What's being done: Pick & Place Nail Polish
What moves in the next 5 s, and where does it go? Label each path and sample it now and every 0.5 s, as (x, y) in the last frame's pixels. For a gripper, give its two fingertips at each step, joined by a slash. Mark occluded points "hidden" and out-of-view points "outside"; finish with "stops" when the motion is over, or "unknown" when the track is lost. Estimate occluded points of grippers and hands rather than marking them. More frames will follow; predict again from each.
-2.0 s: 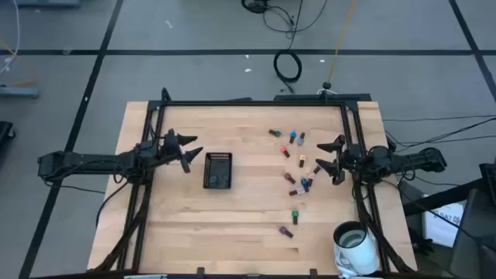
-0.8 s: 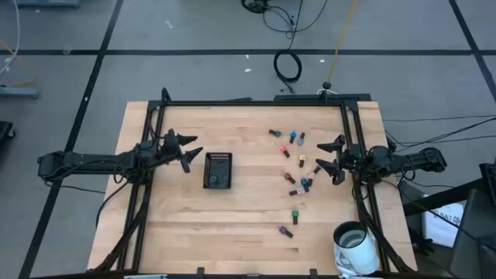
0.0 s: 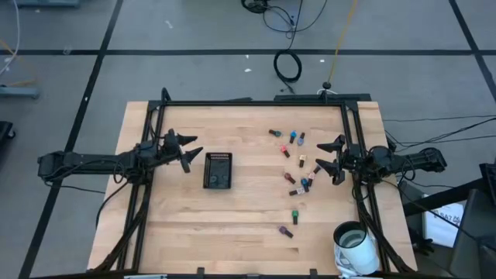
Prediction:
pink nail polish bottle: (311, 180) (311, 180) (311, 180) (311, 180) (311, 182) (312, 195) (313, 205) stops
robot's right gripper: (312, 163)/(314, 150) (314, 162)/(314, 149) (315, 156)/(317, 143) (308, 159)/(314, 147) (310, 174)/(310, 163) (312, 176)/(313, 166) (300, 171)/(304, 164) (296, 169)/(303, 165) (292, 163)/(299, 159) (289, 152)/(294, 146) (296, 148)/(303, 144)

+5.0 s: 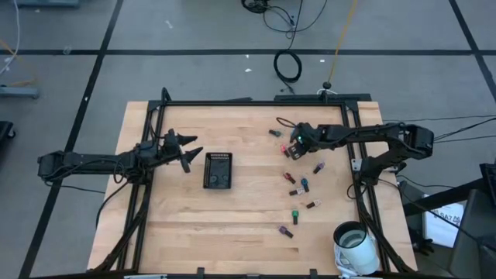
cream nail polish bottle: hidden (301, 160) (308, 164) (307, 165) hidden hidden (302, 164) (291, 162) (281, 155) (261, 145) (248, 144)
robot's left gripper: (199, 137)/(204, 147) (199, 137)/(204, 147) (199, 137)/(204, 147) (199, 137)/(204, 147) (199, 137)/(204, 147) (199, 137)/(204, 147) (199, 137)/(204, 147) (199, 137)/(204, 147) (198, 133)/(202, 142) (217, 138)/(222, 145) (244, 143)/(249, 149)
robot's right gripper: (296, 148)/(303, 144) (295, 151)/(302, 149) (294, 157)/(298, 151) (310, 168)/(310, 160) (309, 171)/(309, 162) (308, 170)/(307, 165) (302, 162)/(302, 160) (286, 161)/(286, 159) (282, 156)/(282, 153) (258, 143)/(258, 141) (248, 143)/(248, 141)

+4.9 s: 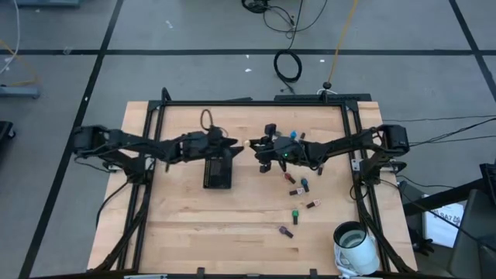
cream nail polish bottle: (249, 143) (247, 146) hidden hidden hidden hidden hidden hidden hidden hidden (215, 167)
robot's left gripper: (240, 141)/(245, 148) (251, 143)/(256, 150) (252, 143)/(253, 144) (232, 151)/(232, 153) (221, 165)/(223, 168) (220, 166)/(223, 172) (225, 158)/(230, 170) (233, 147)/(238, 160) stops
robot's right gripper: (248, 143)/(249, 141) (248, 145)/(248, 142) (249, 143)/(249, 141) (260, 145)/(266, 130) (268, 141)/(275, 128) (268, 142)/(275, 129) (286, 149)/(294, 139) (314, 167)/(326, 163) (314, 172)/(326, 170) (317, 171)/(325, 169) (319, 171)/(323, 170)

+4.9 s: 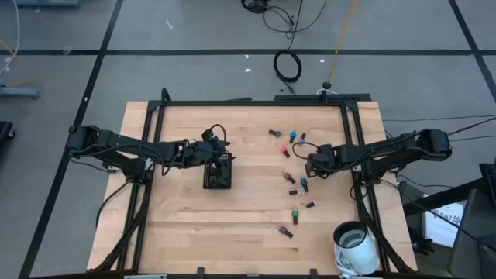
purple nail polish bottle: hidden hidden (284, 150) (299, 181) (289, 162) (282, 136) (278, 153) (276, 164) (280, 148) (281, 135) (281, 137)
robot's left gripper: (232, 143)/(237, 156) (232, 144)/(237, 156) (232, 140)/(239, 152) (234, 139)/(241, 150) (235, 140)/(242, 151) (235, 140)/(242, 151) (247, 147)/(251, 159) (254, 157)/(251, 171) (252, 143)/(254, 153) (250, 138)/(255, 146) (270, 142)/(275, 149)
robot's right gripper: (318, 170)/(323, 170) (310, 169)/(311, 167) (280, 153)/(280, 151) (294, 188)/(291, 186) (275, 172)/(274, 170) (287, 128)/(288, 126) (272, 153)/(272, 150) (285, 188)/(283, 186) (283, 140)/(284, 138) (282, 136)/(283, 134) (279, 140)/(280, 138)

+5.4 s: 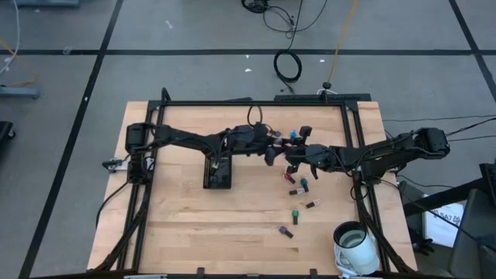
purple nail polish bottle: (281, 142) (280, 141) (276, 137) (244, 148) hidden hidden hidden (212, 181) stops
robot's left gripper: (282, 141)/(287, 149) (281, 141)/(283, 142) (276, 135)/(277, 136) (242, 147)/(244, 149) (221, 172)/(223, 173) (217, 171)/(222, 176) (224, 165)/(231, 175) (230, 153)/(235, 166) stops
robot's right gripper: (280, 142)/(280, 140) (279, 143)/(280, 140) (281, 145)/(284, 138) (289, 146)/(295, 135) (291, 144)/(297, 133) (291, 145)/(296, 134) (288, 155)/(291, 143) (295, 194)/(293, 184) (296, 198)/(296, 188) (292, 198)/(292, 188) (293, 193)/(293, 191)

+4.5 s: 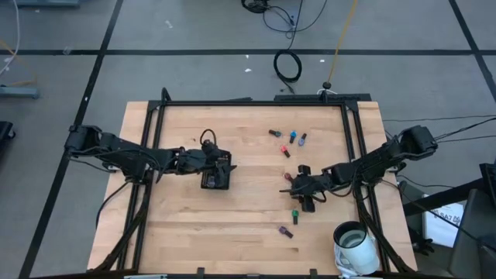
pale lilac nail polish bottle: hidden hidden hidden (268, 172) (267, 165) (268, 164) (268, 164) (269, 164) (269, 164) (266, 165) (245, 168)
robot's left gripper: (232, 153)/(238, 166) (232, 153)/(238, 166) (233, 152)/(239, 165) (238, 149)/(243, 164) (248, 153)/(252, 168) (271, 155)/(275, 172) (276, 155)/(279, 171) (278, 163)/(278, 169) (277, 160)/(278, 165) (275, 161)/(276, 167) (249, 165)/(250, 170)
robot's right gripper: (292, 198)/(292, 188) (293, 193)/(293, 191) (276, 183)/(276, 181) (265, 173)/(264, 170) (266, 164)/(265, 161) (266, 164)/(265, 161) (266, 166)/(265, 163) (266, 166)/(265, 163) (267, 168)/(265, 159) (283, 162)/(283, 145) (299, 150)/(302, 135)

